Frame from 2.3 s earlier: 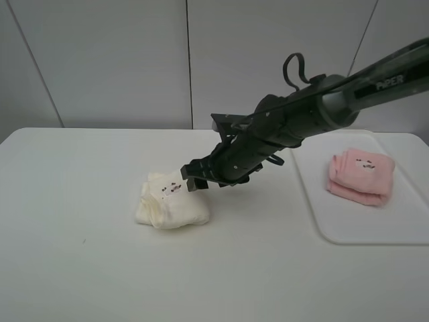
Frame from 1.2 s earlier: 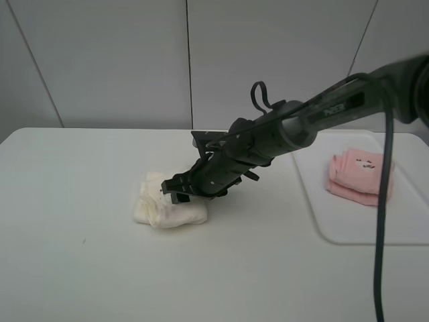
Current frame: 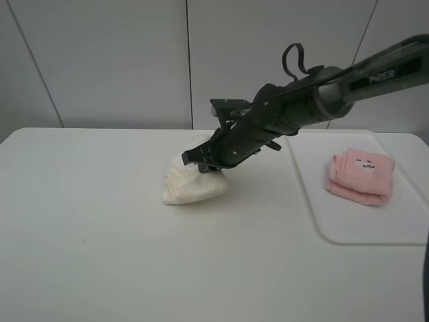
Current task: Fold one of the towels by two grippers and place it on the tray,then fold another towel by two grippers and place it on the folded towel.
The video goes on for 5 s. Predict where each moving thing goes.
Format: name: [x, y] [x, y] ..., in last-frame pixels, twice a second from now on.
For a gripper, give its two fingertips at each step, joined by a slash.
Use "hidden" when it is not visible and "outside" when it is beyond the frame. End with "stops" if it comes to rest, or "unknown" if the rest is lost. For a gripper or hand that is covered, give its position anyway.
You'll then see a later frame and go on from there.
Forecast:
cream towel: [195, 174] [251, 154] [298, 131] [333, 156] [351, 157] [365, 155] [369, 145] [371, 141] [369, 160] [370, 170] [370, 172]
black gripper: [200, 172]/[205, 172] [257, 150]/[261, 149] [302, 123]/[306, 123] [339, 149]/[344, 148] [359, 152]/[364, 151] [374, 151]/[379, 149] [376, 140]/[381, 139] [378, 136]/[382, 136] [377, 156]/[382, 155] [375, 170]/[389, 171] [365, 168]/[406, 175]

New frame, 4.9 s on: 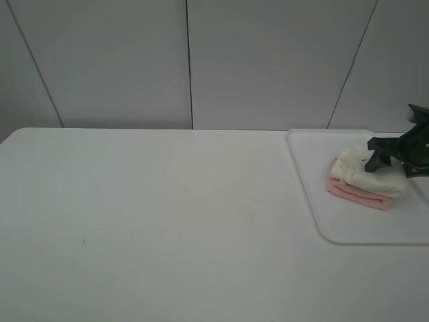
black gripper: [366, 171]/[406, 177] [363, 158]/[406, 168] [375, 133]/[412, 144] [361, 144]/[397, 154] [354, 161]/[388, 169] [351, 161]/[385, 166] [352, 153]/[385, 163] [356, 140]/[391, 150] outside outside outside

